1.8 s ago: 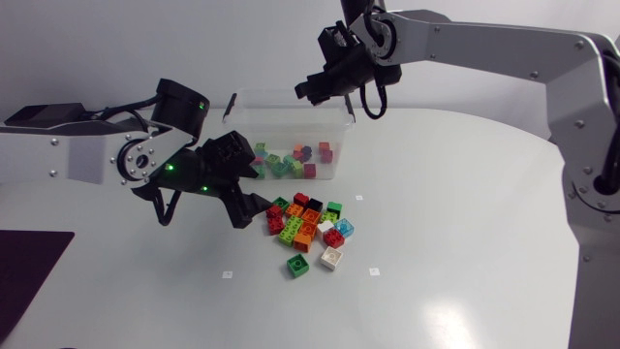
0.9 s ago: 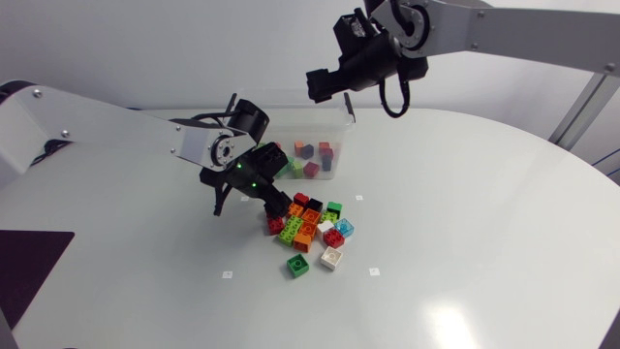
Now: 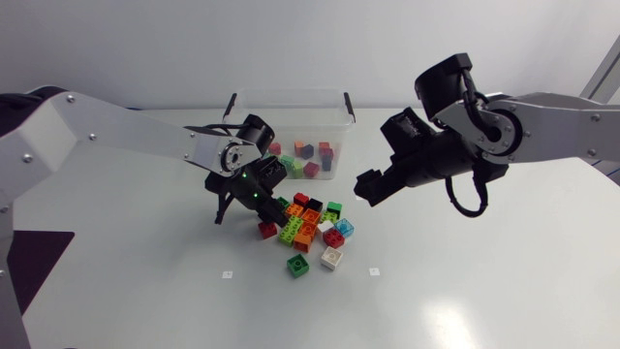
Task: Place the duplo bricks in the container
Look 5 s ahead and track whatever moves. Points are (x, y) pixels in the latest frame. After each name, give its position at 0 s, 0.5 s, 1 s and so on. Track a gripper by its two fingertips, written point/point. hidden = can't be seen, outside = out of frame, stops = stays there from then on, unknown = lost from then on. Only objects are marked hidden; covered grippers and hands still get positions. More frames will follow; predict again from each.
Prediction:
red brick: hidden (266, 181) (264, 171) (263, 154) (264, 128) (265, 122) hidden (259, 161) (263, 160) stops
translucent blue brick: (344, 228) hidden (348, 226) (355, 224) (363, 221) (363, 221) (363, 221) (363, 221) hidden hidden hidden
red brick: (333, 238) (333, 238) (334, 237) (342, 232) (350, 227) stops
robot's left gripper: (268, 214)/(277, 222) (262, 197)/(271, 206) (254, 178)/(264, 187) (254, 150)/(264, 158) (255, 130)/(266, 139) (256, 124)/(267, 132) (245, 102)/(256, 108) (245, 105)/(264, 114) (230, 105)/(261, 124) (235, 180)/(254, 210) (253, 220)/(266, 250)
robot's right gripper: (353, 198)/(385, 181) (345, 244)/(373, 223) (335, 236)/(361, 217) (341, 229)/(367, 211) (350, 222)/(376, 206) (358, 221)/(384, 205) (357, 222)/(383, 206) (352, 224)/(378, 208) (360, 227)/(373, 218) (361, 201)/(372, 195) (348, 154)/(360, 149)

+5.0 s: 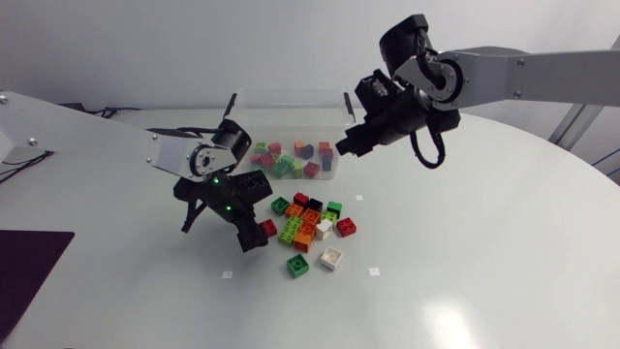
red brick: (267, 229) (267, 229) (259, 210) (252, 177) (257, 109) (263, 94) (266, 130) (267, 166) (268, 167) (268, 168) hidden
white brick: hidden hidden hidden hidden hidden hidden hidden hidden hidden (379, 334) (374, 292)
robot's left gripper: (253, 220)/(266, 250) (266, 227)/(274, 245) (262, 229)/(266, 240) (250, 180)/(255, 190) (253, 97)/(262, 104) (261, 95)/(270, 100) (261, 100)/(271, 104) (247, 96)/(275, 109) (226, 138)/(254, 163) (258, 225)/(276, 264) (275, 251)/(294, 285)
robot's right gripper: (348, 154)/(360, 149) (324, 117)/(336, 113) (309, 107)/(321, 104) (299, 111)/(328, 103) (323, 115)/(358, 104) (346, 223)/(374, 193) (368, 334)/(378, 282) outside/(380, 326) outside/(376, 347) outside (381, 311)/(384, 299)

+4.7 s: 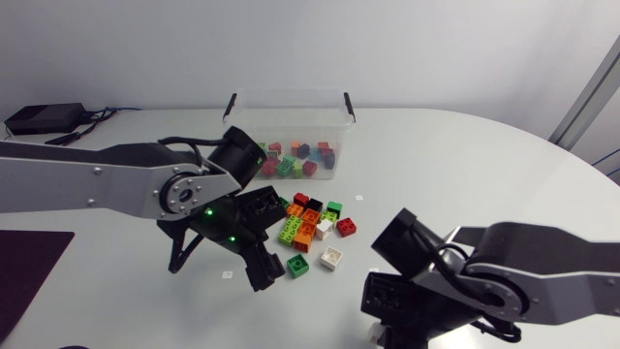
white brick: (379, 334) (370, 264) (362, 193) (352, 136) (332, 130) (316, 129) (318, 146) (320, 164) stops
green brick: (297, 266) hidden hidden hidden hidden (265, 179) (270, 138) (275, 97) (301, 156) stops
robot's left gripper: (266, 243)/(282, 281) (280, 248)/(300, 280) (287, 258)/(303, 282) (286, 270)/(293, 282) (263, 242)/(270, 253) (256, 165)/(265, 174) (266, 108)/(277, 113) (268, 102)/(279, 106) (259, 98)/(284, 107) (233, 117)/(263, 133) (251, 188)/(272, 212)
robot's right gripper: (382, 347)/(384, 334) (382, 289)/(386, 277) (376, 221)/(382, 211) (348, 141)/(356, 136) (324, 111)/(332, 108) (304, 107)/(326, 100) (324, 127)/(357, 114) (326, 254)/(351, 224) (329, 281)/(349, 250) (323, 274)/(340, 248) (329, 268)/(336, 257)

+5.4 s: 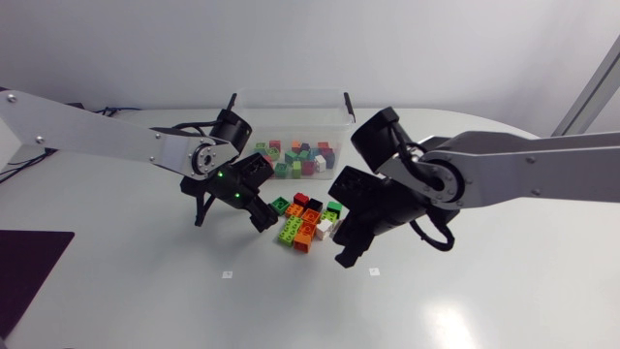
red brick: hidden (346, 227) (346, 227) (346, 227) (346, 227) (346, 227) (346, 227) hidden (346, 227) (350, 224) (360, 208)
white brick: (340, 230) (339, 168) (324, 125) (317, 115) (305, 149) (302, 162) stops
green brick: (280, 206) (280, 206) (280, 205) (270, 195) (257, 154) (263, 107) (277, 96) (281, 136) (282, 157) (282, 157) hidden
robot's left gripper: (258, 204)/(277, 227) (266, 195)/(285, 218) (274, 201)/(288, 218) (265, 203)/(272, 212) (251, 160)/(261, 169) (254, 102)/(266, 108) (272, 97)/(283, 101) (263, 103)/(292, 114) (232, 157)/(261, 175) (257, 217)/(281, 244) (268, 235)/(291, 260)
robot's right gripper: (337, 245)/(344, 233) (332, 183)/(341, 173) (318, 134)/(329, 128) (312, 116)/(322, 112) (301, 116)/(323, 109) (308, 117)/(340, 106) (336, 192)/(365, 176) (337, 241)/(365, 222) (335, 236)/(359, 221) (343, 234)/(353, 228) (358, 217)/(369, 211)

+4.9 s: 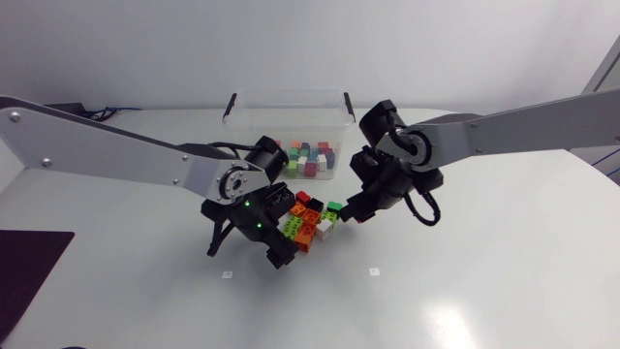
red brick: (360, 214) (357, 184) (351, 140) (344, 129) (337, 143) (329, 156) stops
lime brick: (288, 236) hidden hidden hidden hidden (254, 115) (263, 96) (276, 155) (278, 159) (279, 163) (280, 165)
robot's left gripper: (265, 238)/(287, 264) (272, 227)/(295, 250) (280, 231)/(293, 243) (264, 227)/(274, 235) (249, 191)/(260, 200) (248, 118)/(260, 124) (258, 99)/(270, 102) (261, 102)/(285, 109) (225, 94)/(257, 111) (217, 137)/(247, 162) (241, 179)/(264, 210)
robot's right gripper: (356, 221)/(367, 215) (355, 195)/(366, 189) (347, 131)/(359, 127) (334, 115)/(346, 112) (307, 106)/(321, 102) (306, 107)/(334, 100) (331, 141)/(361, 130) (336, 200)/(361, 182) (330, 214)/(349, 194) (336, 209)/(354, 190) (337, 208)/(347, 197)

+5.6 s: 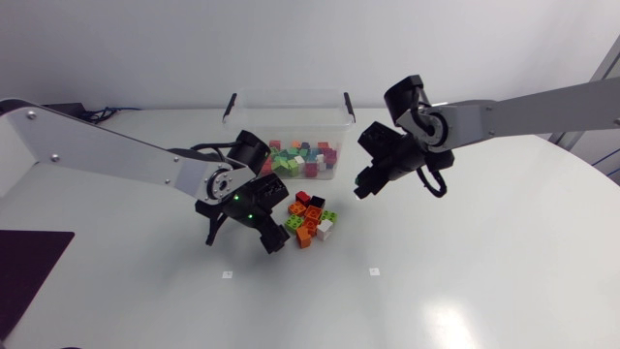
red brick: (329, 156) (329, 156) (329, 156) (329, 156) (329, 156) (329, 156) (329, 156) (325, 168) stops
bright green brick: (361, 181) (366, 167) (357, 154) (343, 113) hidden hidden (322, 144) (315, 143) stops
lime brick: (294, 224) (298, 222) (286, 212) (284, 215) (283, 210) (268, 196) (254, 183) (255, 154) (261, 149) (268, 150) (275, 152)
robot's left gripper: (267, 219)/(285, 247) (283, 208)/(302, 234) (280, 213)/(294, 230) (266, 220)/(276, 233) (277, 214)/(296, 232) (267, 217)/(276, 224) (244, 185)/(254, 191) (246, 167)/(256, 173) (261, 99)/(272, 103) (270, 101)/(286, 107) (248, 100)/(278, 114)
robot's right gripper: (360, 190)/(368, 182) (364, 175)/(374, 167) (356, 163)/(365, 155) (336, 126)/(347, 119) (329, 103)/(340, 97) (321, 96)/(332, 92) (310, 106)/(330, 100) (304, 91)/(338, 83) (324, 112)/(360, 103) (330, 183)/(361, 166) (333, 233)/(355, 207)

